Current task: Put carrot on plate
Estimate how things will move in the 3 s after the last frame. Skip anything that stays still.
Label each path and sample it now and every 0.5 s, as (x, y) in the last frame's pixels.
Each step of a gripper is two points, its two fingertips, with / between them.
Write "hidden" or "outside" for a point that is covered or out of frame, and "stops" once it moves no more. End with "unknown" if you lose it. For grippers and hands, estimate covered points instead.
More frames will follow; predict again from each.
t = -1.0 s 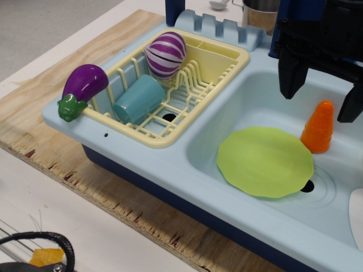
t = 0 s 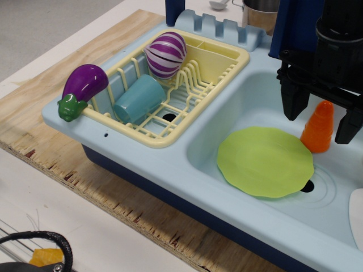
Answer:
orange toy carrot: (319, 129) (319, 129) (319, 129) (323, 118) (316, 114) (287, 133) (259, 153)
black robot gripper: (291, 119)/(341, 142) (292, 112)/(339, 134) (306, 114)/(337, 129) (315, 105)/(338, 116) (307, 101)/(332, 113) (277, 113)/(308, 126) (247, 122)/(287, 136)

